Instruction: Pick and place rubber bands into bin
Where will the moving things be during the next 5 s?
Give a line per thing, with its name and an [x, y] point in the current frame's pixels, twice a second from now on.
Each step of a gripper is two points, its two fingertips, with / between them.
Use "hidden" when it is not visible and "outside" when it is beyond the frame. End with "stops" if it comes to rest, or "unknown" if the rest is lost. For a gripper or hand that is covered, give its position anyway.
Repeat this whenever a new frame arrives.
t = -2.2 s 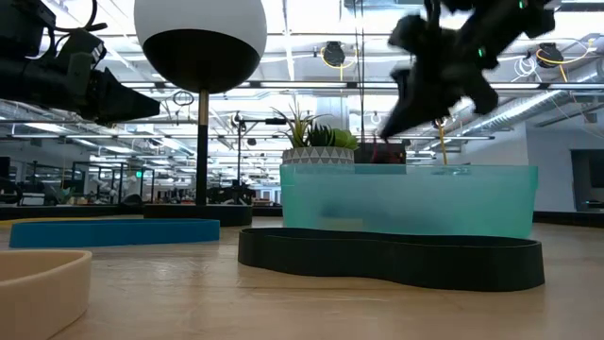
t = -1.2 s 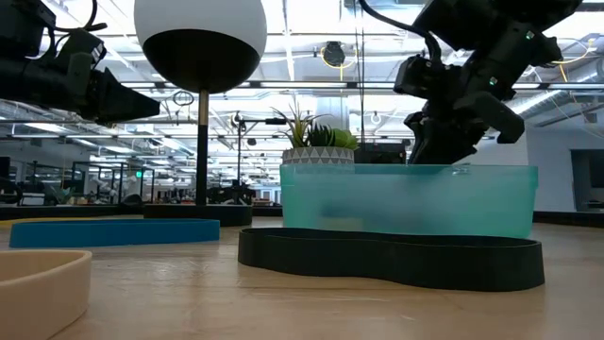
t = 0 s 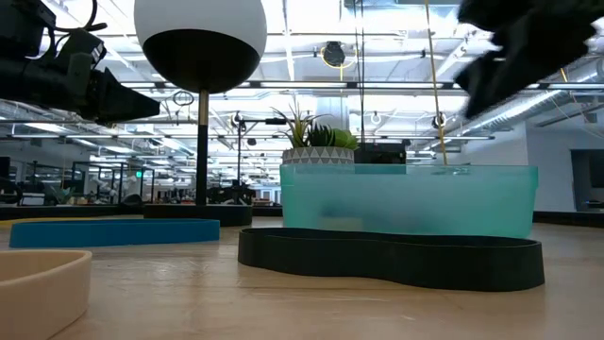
robot's right gripper: [488, 102]/[469, 114] outside outside outside outside outside outside outside outside outside outside

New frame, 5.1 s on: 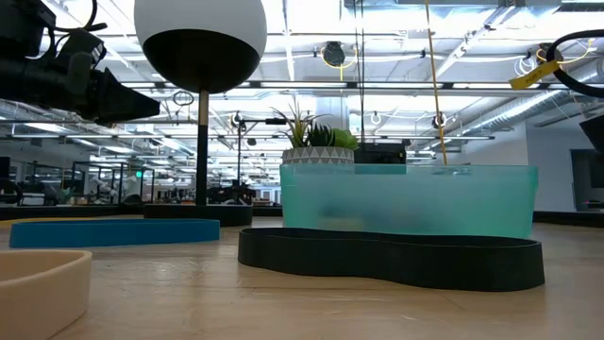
thin black rubber band: hidden hidden hidden hidden [490, 87] [400, 12] [376, 133] [372, 195] [369, 213] stops
robot's right gripper: outside outside outside outside outside outside [383, 92]/[383, 92] [393, 179]/[393, 179] [398, 185]/[398, 185] [399, 186]/[396, 184] [399, 111]/[392, 113]

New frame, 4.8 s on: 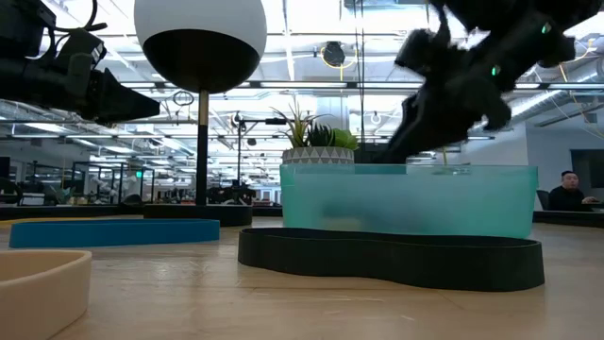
robot's right gripper: [394, 157]/[389, 154] [458, 42]/[434, 56] outside outside outside outside outside outside outside outside outside

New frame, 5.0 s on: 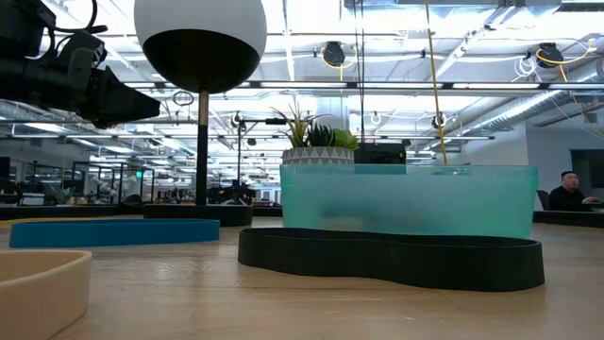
blue rubber band: hidden hidden [437, 62] [380, 85] [359, 189] [357, 201] [356, 207] stops
robot's right gripper: outside outside [571, 56]/[571, 56] [373, 8]/[373, 8] [373, 154]/[373, 154] [388, 177]/[387, 176] [387, 175]/[386, 175] [367, 140]/[363, 142] [385, 29]/[366, 42] [398, 39]/[378, 49] [400, 132]/[374, 137]

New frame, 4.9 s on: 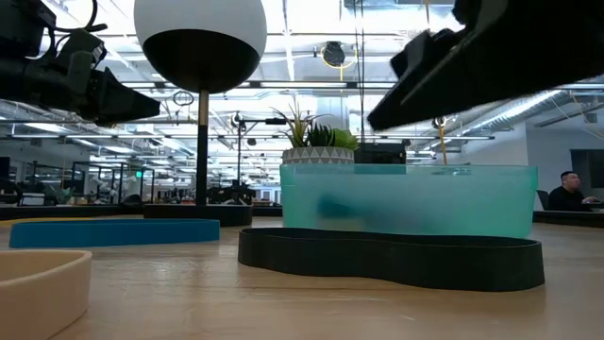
wide black rubber band: [391, 259] [391, 259] [391, 259] [391, 259] [373, 229] [341, 118] [348, 76] [379, 178] [401, 210] stops
robot's right gripper: [414, 124]/[387, 131] [392, 203]/[375, 198] [392, 220]/[382, 215] [407, 256]/[397, 249] [396, 246]/[395, 246] [355, 32]/[354, 32] [335, 22]/[335, 22] [388, 157]/[388, 157] [408, 186]/[408, 186] [396, 165]/[399, 163] [397, 98]/[398, 104]

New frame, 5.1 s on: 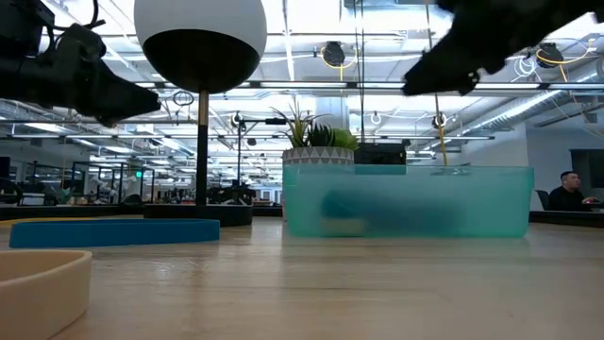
globe table lamp: [200, 97] [200, 97] [200, 97] [210, 99] [234, 103] stops
robot's left gripper: [162, 105]/[158, 96] [159, 101]/[156, 94] [150, 118]/[154, 109] [111, 143]/[122, 137] [93, 166]/[102, 167] [70, 184]/[77, 189] [50, 200]/[55, 209] [41, 220]/[51, 227] [42, 224]/[51, 229] [41, 225]/[50, 229] [51, 227]/[57, 228]
robot's right gripper: [408, 83]/[407, 91] [429, 71]/[425, 82] [427, 79]/[423, 88] [426, 82]/[423, 90] [426, 89]/[423, 96] stops

